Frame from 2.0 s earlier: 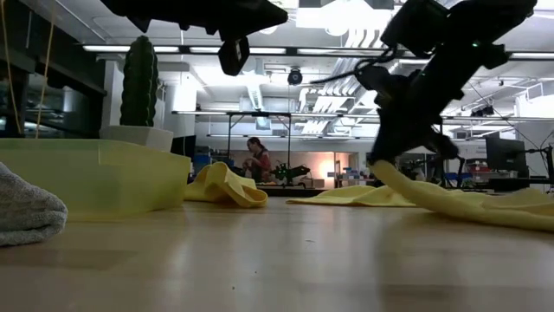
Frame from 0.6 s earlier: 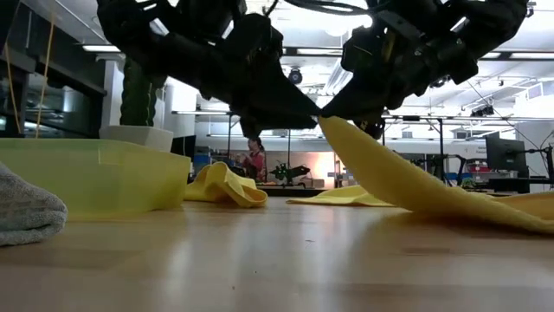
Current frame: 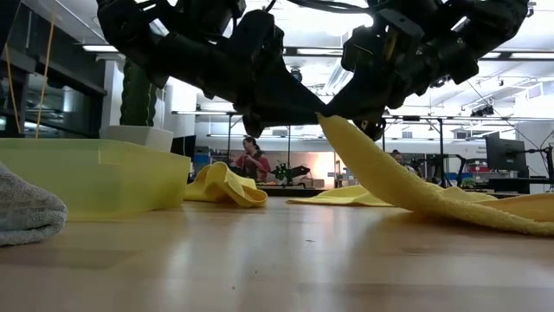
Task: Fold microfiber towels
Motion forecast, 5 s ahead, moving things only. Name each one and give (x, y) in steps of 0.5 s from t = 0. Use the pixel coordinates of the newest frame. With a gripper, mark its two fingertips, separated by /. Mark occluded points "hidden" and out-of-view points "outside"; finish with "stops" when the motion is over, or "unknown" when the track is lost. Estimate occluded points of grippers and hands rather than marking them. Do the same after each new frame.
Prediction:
yellow microfiber towel: (446, 194) (446, 195) (447, 197) (449, 203) (450, 208) (450, 208) (450, 208) (450, 209) (458, 193) (434, 152) (388, 110)
robot's left gripper: (320, 119)/(323, 108) (323, 113)/(324, 108) (322, 113)/(322, 113) (308, 139)/(308, 139) (306, 142)/(306, 142) (306, 142)/(306, 142) (306, 142)/(306, 142) (306, 142)/(306, 142) (306, 138)/(306, 138) (288, 53)/(288, 53) (267, 31)/(267, 31)
robot's right gripper: (324, 115)/(324, 115) (324, 115)/(324, 115) (327, 116)/(327, 116) (413, 131)/(408, 144) (433, 194)/(421, 198) (442, 207)/(428, 206) (435, 205)/(433, 205) (449, 210)/(434, 209) (432, 179)/(432, 179) (434, 33)/(434, 33) (458, 10)/(458, 11)

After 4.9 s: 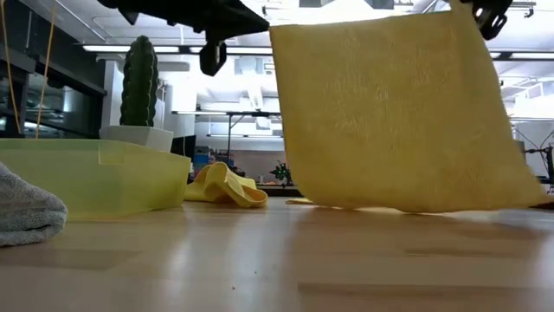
yellow microfiber towel: (398, 114) (369, 106) (375, 134) (405, 165) (428, 184) (434, 190) (435, 195) (437, 199) (437, 205) (437, 210) (437, 210)
robot's left gripper: (268, 27)/(268, 27) (260, 37)/(260, 37) (243, 51)/(243, 51) (233, 119)/(233, 119) (273, 122)/(273, 122) (289, 151)/(289, 151) (288, 187)/(288, 187) (298, 180)/(298, 180) (298, 180)/(299, 179) (294, 170)/(302, 163) (320, 139)/(327, 128)
robot's right gripper: (454, 6)/(454, 6) outside (478, 69)/(478, 69) outside outside outside (524, 163)/(524, 163) (510, 164)/(510, 164) (507, 165)/(509, 165) (512, 162)/(524, 159) (504, 139)/(511, 143)

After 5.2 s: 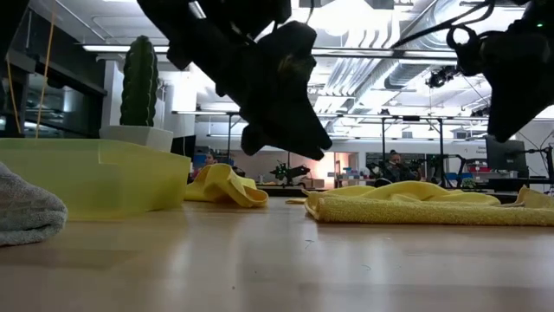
yellow microfiber towel: (437, 210) (437, 210) (437, 210) (437, 210) (437, 210) (434, 210) (425, 211) (416, 211) (411, 212) stops
robot's left gripper: (323, 155)/(329, 146) (329, 199)/(334, 195) (263, 210)/(264, 208) (335, 169)/(339, 165) (319, 208)/(324, 208) (274, 230)/(274, 233) (239, 183)/(235, 182) (250, 189)/(244, 186) (250, 216)/(245, 221) (242, 220)/(242, 221) (236, 223)/(236, 223)
robot's right gripper: (491, 134)/(499, 140) (483, 129)/(490, 138) (473, 117)/(474, 130) (472, 121)/(472, 132) (469, 121)/(470, 132) (466, 119)/(469, 131) (517, 120)/(500, 137) (535, 149)/(501, 161) (540, 151)/(503, 162) outside/(541, 208) outside

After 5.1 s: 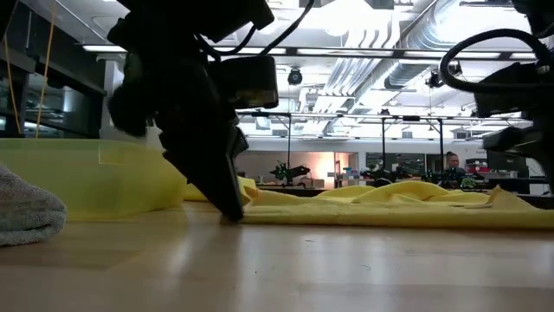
yellow microfiber towel: (411, 213) (403, 182) (407, 195) (407, 200) (407, 205) (407, 205) (407, 207) (423, 207) (442, 200) (450, 192) (438, 193)
robot's left gripper: (230, 222)/(230, 222) (240, 145)/(240, 145) (265, 163)/(265, 163) (266, 166)/(266, 165) (254, 146)/(258, 139) (291, 97)/(292, 76) (310, 83)/(316, 62) (320, 63)/(324, 42) (329, 143)/(329, 143) (317, 216)/(317, 216) (321, 213)/(321, 213)
robot's right gripper: outside outside (518, 166)/(518, 166) (514, 167)/(513, 168) (542, 143)/(543, 154) (541, 183)/outside (513, 204)/(544, 224) (537, 212)/(539, 213) (547, 191)/(547, 191) outside (470, 138)/(471, 138)

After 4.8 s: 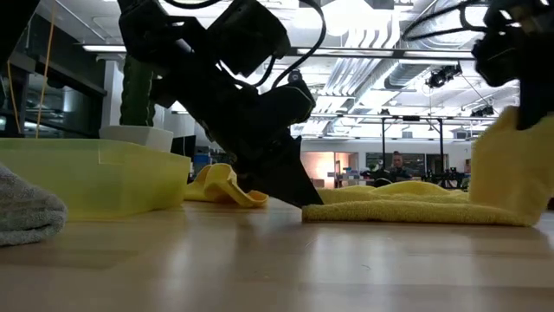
yellow microfiber towel: (450, 192) (419, 193) (398, 194) (392, 195) (387, 196) (382, 197) (376, 199) (370, 200) stops
robot's left gripper: (320, 213)/(320, 213) (323, 211)/(323, 211) (325, 210)/(325, 210) (327, 207)/(327, 207) (308, 136)/(308, 136) (340, 145)/(340, 145) (352, 197)/(352, 197) (333, 143)/(333, 143) (301, 93)/(301, 93) (343, 135)/(345, 127) (366, 181)/(376, 187)
robot's right gripper: (520, 131)/(520, 131) (402, 145)/(402, 145) (362, 152)/(362, 152) (346, 134)/(364, 160) (412, 89)/(413, 117) (437, 162)/(433, 165) (450, 181)/(449, 181) (470, 168)/(470, 168) (454, 141)/(454, 151) (474, 139)/(475, 150) (484, 114)/(484, 128)

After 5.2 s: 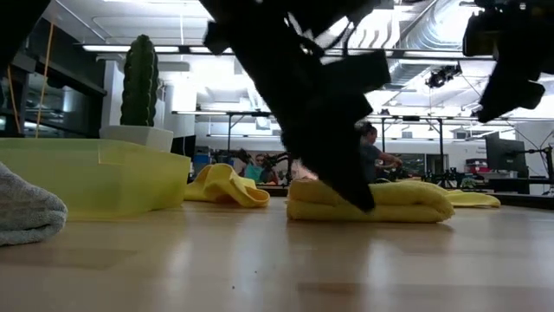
yellow microfiber towel: (369, 201) (374, 204) (268, 160) (153, 114) (94, 141) (83, 175) (80, 181) stops
robot's left gripper: (363, 196)/(373, 207) (358, 234)/(360, 240) (308, 120)/(308, 120) (158, 65)/(158, 65) (105, 129)/(105, 129) (54, 174)/(47, 174) (82, 165)/(59, 164) (131, 64)/(103, 37) (271, 80)/(279, 66) (319, 184)/(319, 184) (310, 205)/(310, 205)
robot's right gripper: (483, 107)/(482, 121) (479, 107)/(478, 120) (469, 107)/(471, 120) (463, 107)/(468, 120) (461, 107)/(468, 120) (465, 110)/(472, 123) (468, 113)/(475, 125) (460, 100)/(466, 116) (433, 139)/(444, 148) (416, 113)/(428, 126) (410, 107)/(422, 121)

